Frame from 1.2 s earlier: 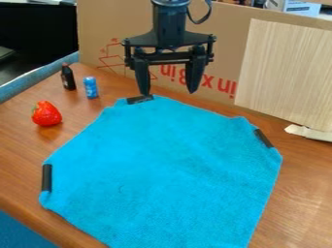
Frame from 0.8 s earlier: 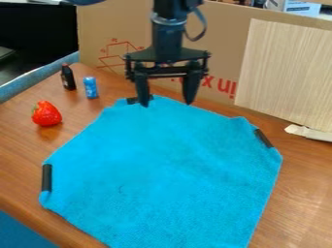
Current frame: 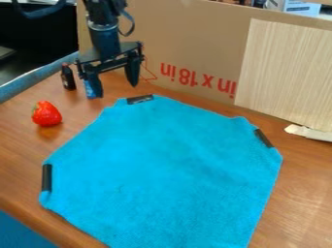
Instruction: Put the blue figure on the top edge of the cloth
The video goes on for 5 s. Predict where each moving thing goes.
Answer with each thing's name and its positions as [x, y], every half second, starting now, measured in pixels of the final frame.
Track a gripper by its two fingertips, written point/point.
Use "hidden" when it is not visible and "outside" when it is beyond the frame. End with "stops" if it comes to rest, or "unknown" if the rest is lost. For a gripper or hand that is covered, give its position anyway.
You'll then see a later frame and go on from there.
small blue can: [91, 87] [91, 87] [91, 87] [91, 87] [93, 88] [107, 91] [142, 93] [162, 84] [195, 97] [217, 118] [232, 149]
blue cloth: [163, 177] [163, 177] [163, 177] [163, 177] [163, 177] [164, 177] [166, 179] [167, 183] stops
black robot gripper: [100, 98]/[134, 86] [82, 96]/[114, 85] [79, 97]/[109, 87] [76, 98]/[103, 89] [84, 98]/[104, 92] [102, 100]/[117, 96] [135, 102]/[152, 98] [154, 93]/[173, 90] [186, 108]/[206, 105] [209, 128]/[228, 125] [224, 158]/[245, 156]

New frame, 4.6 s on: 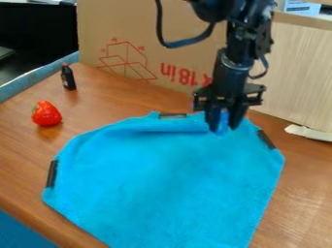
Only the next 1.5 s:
small blue can: [222, 122] [232, 149] [230, 149] [229, 149]
black robot gripper: [213, 132]/[233, 129] [223, 155]/[245, 152] [215, 138]/[246, 132] [207, 122]/[246, 111]

